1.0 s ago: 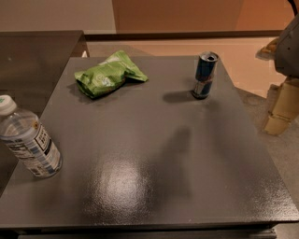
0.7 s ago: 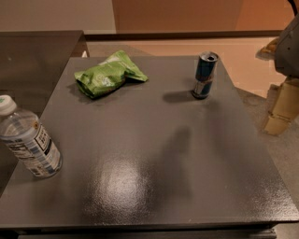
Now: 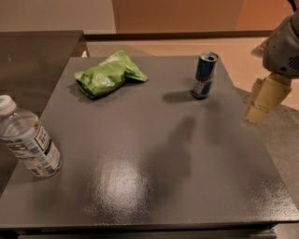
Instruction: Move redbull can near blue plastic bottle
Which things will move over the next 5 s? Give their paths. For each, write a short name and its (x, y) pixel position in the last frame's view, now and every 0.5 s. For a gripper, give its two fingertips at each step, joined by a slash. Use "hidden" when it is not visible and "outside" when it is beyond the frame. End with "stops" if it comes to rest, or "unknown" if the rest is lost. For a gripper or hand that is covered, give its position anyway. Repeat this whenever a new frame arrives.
Red Bull can: (205, 76) (205, 76) (205, 76) (205, 76) (205, 76) (205, 76) (204, 76) (204, 75) (203, 73) (188, 72) (169, 73)
robot gripper: (249, 123)/(253, 53) (232, 111)/(249, 49) (222, 99)/(242, 54) (213, 91)/(231, 60) (202, 85)/(221, 63) (195, 85)/(212, 64) (196, 81)/(208, 66) (197, 76)/(205, 67) (196, 72)/(204, 64) (181, 71)/(189, 63) (162, 71)/(171, 63)

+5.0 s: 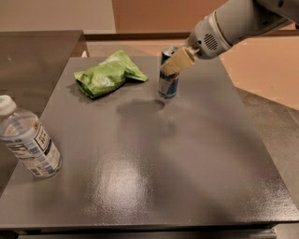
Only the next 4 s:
Red Bull can: (169, 73) (148, 81) (128, 90) (108, 99) (96, 110) (88, 120) (82, 127) (77, 132) (77, 135)
robot gripper: (162, 71)/(171, 63) (140, 79)/(148, 70) (118, 89)/(126, 80) (97, 100)/(105, 89) (85, 112)/(93, 100) (77, 122)/(85, 110) (70, 130)/(78, 117) (66, 136)/(74, 123) (64, 141)/(73, 127)

